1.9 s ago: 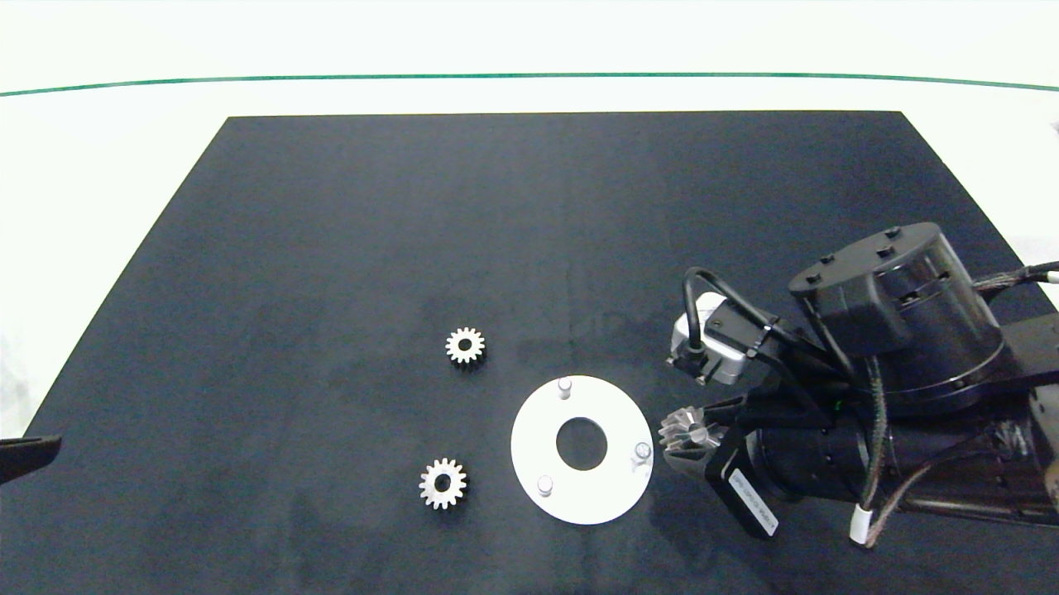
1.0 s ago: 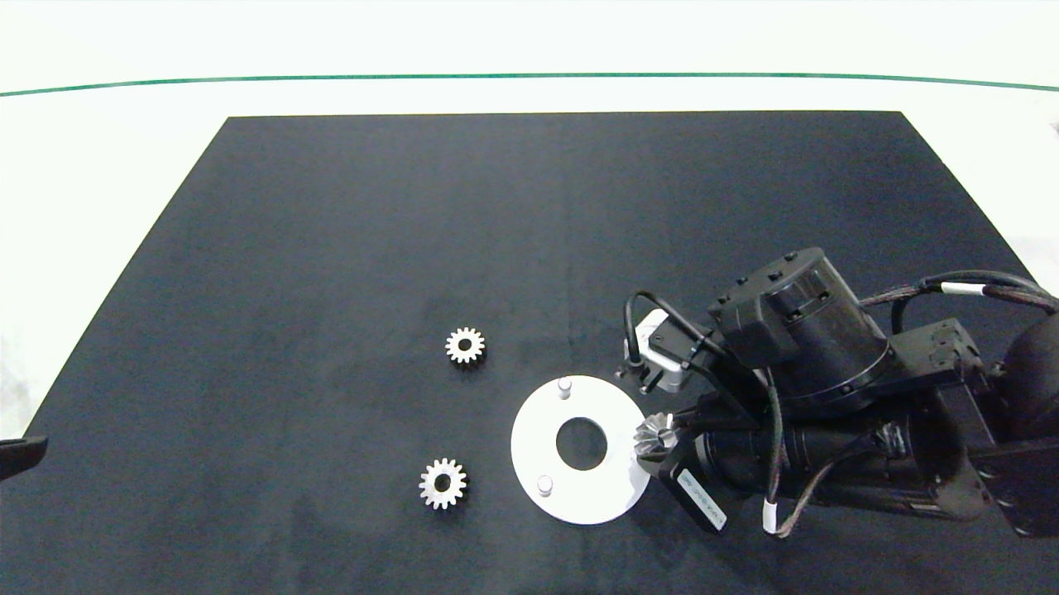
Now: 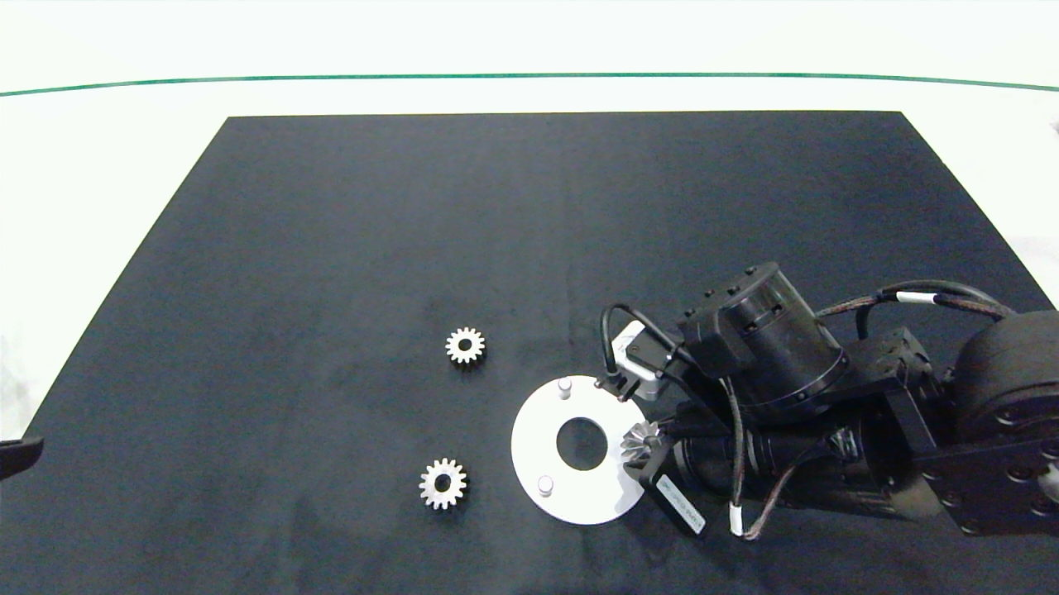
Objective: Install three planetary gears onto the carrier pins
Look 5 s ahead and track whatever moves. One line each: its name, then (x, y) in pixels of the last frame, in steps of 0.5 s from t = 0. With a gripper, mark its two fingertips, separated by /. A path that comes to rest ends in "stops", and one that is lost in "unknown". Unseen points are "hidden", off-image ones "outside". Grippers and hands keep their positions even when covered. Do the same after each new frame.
robot's left gripper: outside/(21, 442) outside/(21, 443) outside/(24, 446) outside/(75, 518) (149, 373)/(248, 445) (334, 385)/(422, 450) (393, 451)/(469, 538) (421, 435)/(482, 524) (410, 432)/(462, 513) (415, 439)/(459, 505) (425, 445)/(460, 498)
robot's right gripper: (635, 451)/(647, 435) (625, 466)/(656, 426) (612, 490)/(674, 411) (701, 479)/(772, 390) (922, 538)/(968, 392) (1037, 561)/(1049, 377) stops

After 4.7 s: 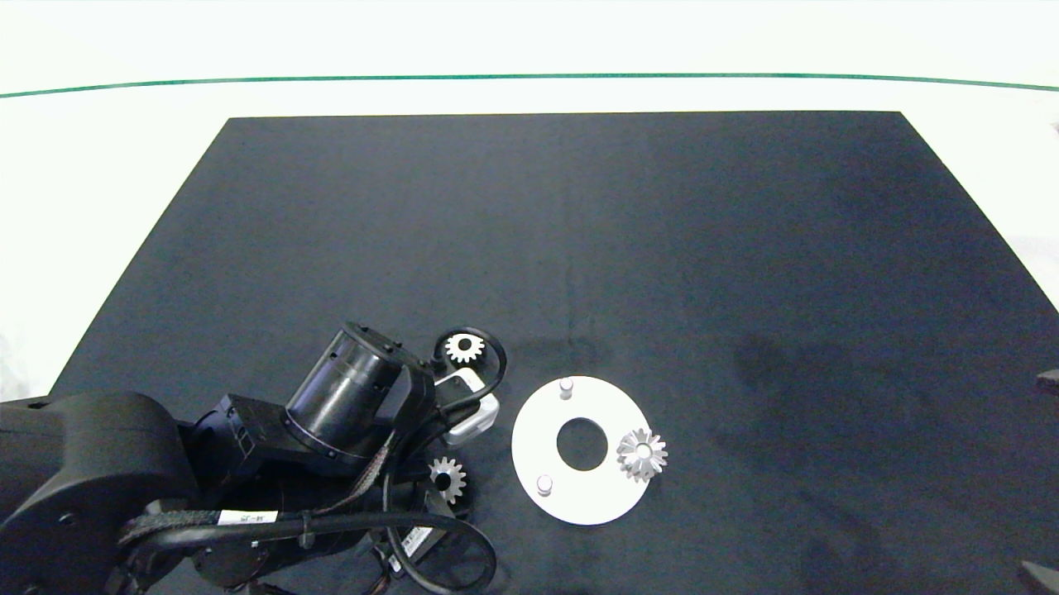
silver metal gear: (444, 483) (441, 480) (439, 478) (441, 476) (462, 473) (497, 473) (535, 476) (542, 483) stops
robot's left gripper: (418, 442)/(459, 504) (426, 449)/(458, 497) (426, 458)/(449, 493) (435, 468)/(450, 490) (451, 458)/(463, 474) (501, 460)/(514, 480) (530, 459)/(541, 478) (534, 472)/(545, 491) (514, 432)/(572, 534) (514, 427)/(575, 527) (385, 321)/(469, 374)

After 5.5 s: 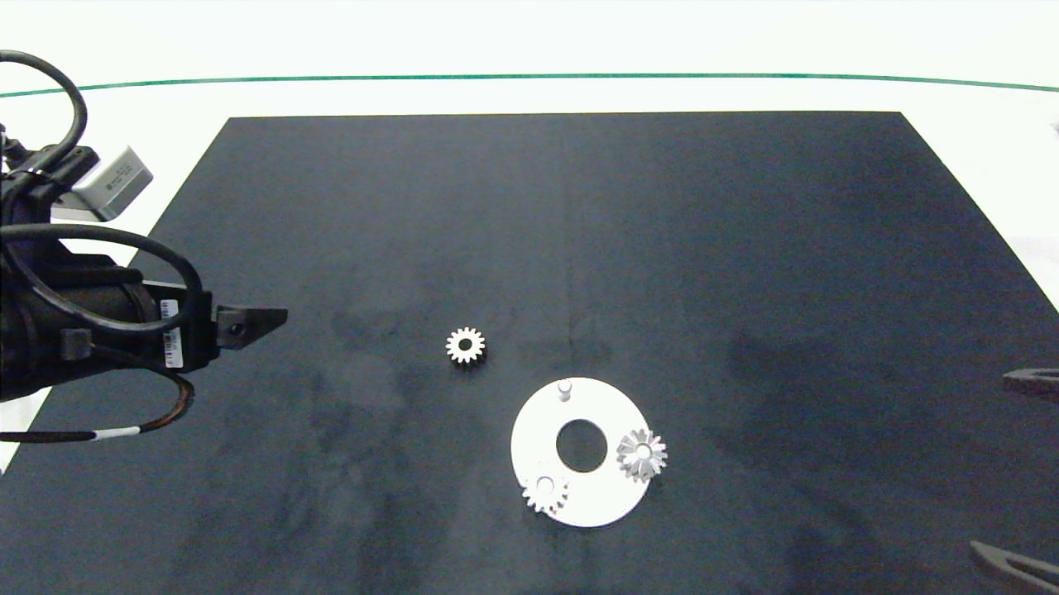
robot's left gripper: (152, 294)/(270, 308) (124, 284)/(248, 297) (114, 278)/(241, 289) (76, 278)/(211, 289) (43, 266)/(186, 275) (31, 263)/(177, 272) stops
robot's right gripper: (968, 535)/(1002, 376) (763, 403)/(841, 317) (616, 340)/(687, 266) (558, 353)/(622, 279) (501, 373)/(562, 299) (460, 387)/(520, 315) (446, 383)/(505, 312) (438, 377)/(496, 308) (433, 367)/(491, 302) (442, 370)/(497, 307) (445, 367)/(491, 314)

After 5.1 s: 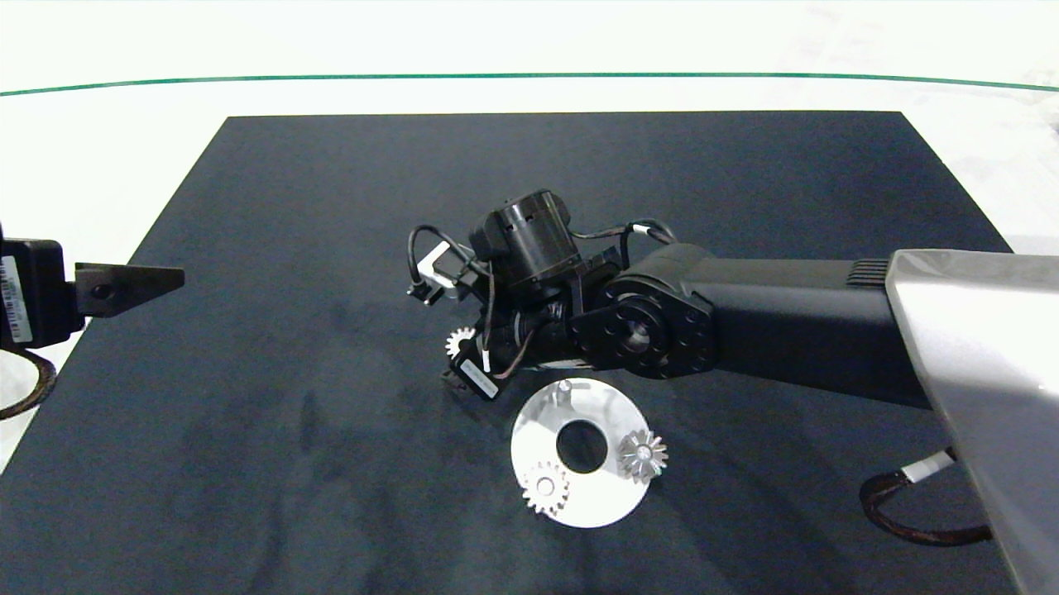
silver metal gear: (465, 345) (465, 345) (465, 345) (464, 346) (465, 351) (500, 357) (536, 363) (560, 369) stops
robot's right gripper: (446, 367)/(490, 315) (452, 365)/(487, 323) (457, 361)/(483, 329) (456, 361)/(474, 339) (456, 353)/(466, 340) (504, 372)/(515, 357) (540, 363)/(551, 347) (555, 376)/(566, 361) (556, 383)/(567, 368) stops

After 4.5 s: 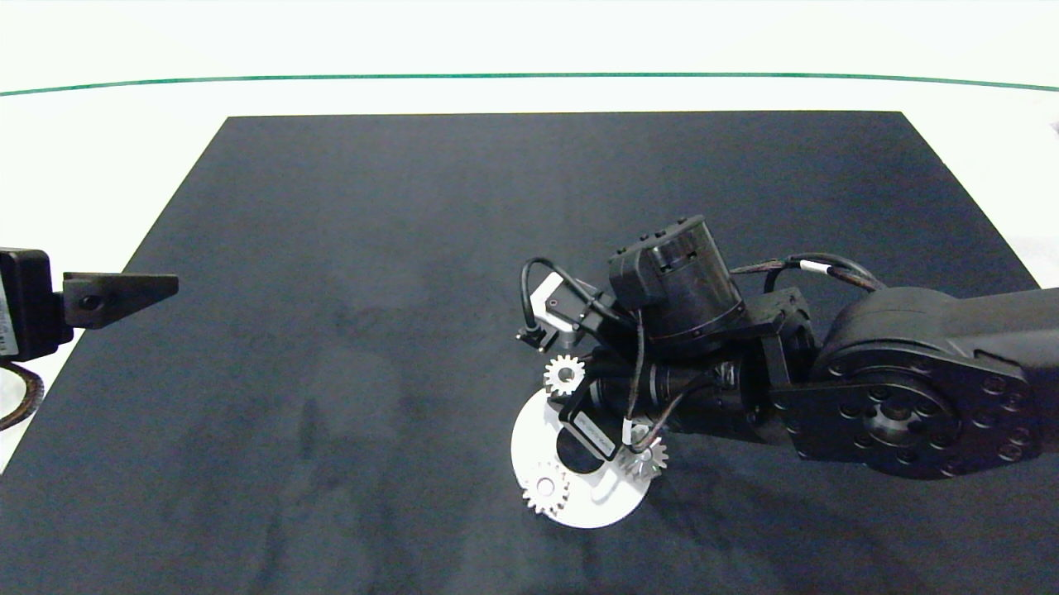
silver metal gear: (642, 455) (644, 458) (647, 463) (650, 471) stops
silver metal gear: (564, 375) (562, 375) (562, 374) (566, 376) (575, 376) (586, 367) (606, 351) (620, 341) stops
robot's right gripper: (559, 384)/(570, 369) (557, 388)/(568, 373) (566, 391)/(577, 377) (564, 386)/(576, 372) (574, 389)/(586, 375) (580, 372)/(592, 359) (600, 350)/(613, 337) (618, 349)/(630, 338) (592, 361)/(660, 308) (596, 356)/(667, 303) (584, 345)/(659, 305)

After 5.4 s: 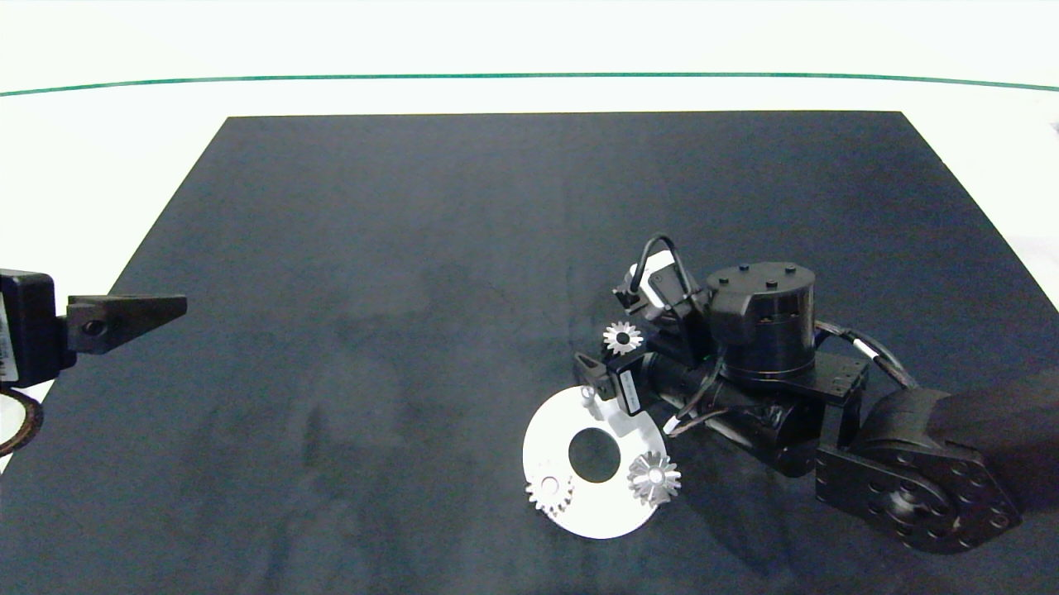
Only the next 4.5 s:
silver metal gear: (622, 339) (622, 339) (622, 339) (625, 338) (626, 336) (624, 333) (607, 353) (596, 370) (592, 378) (591, 382)
robot's right gripper: (583, 351)/(648, 316) (591, 351)/(645, 322) (606, 342)/(649, 320) (614, 344)/(645, 327) (621, 345)/(640, 334) (618, 335)/(633, 327) (601, 362)/(616, 352) (588, 379)/(603, 367) (587, 385)/(602, 374) (584, 389)/(599, 377)

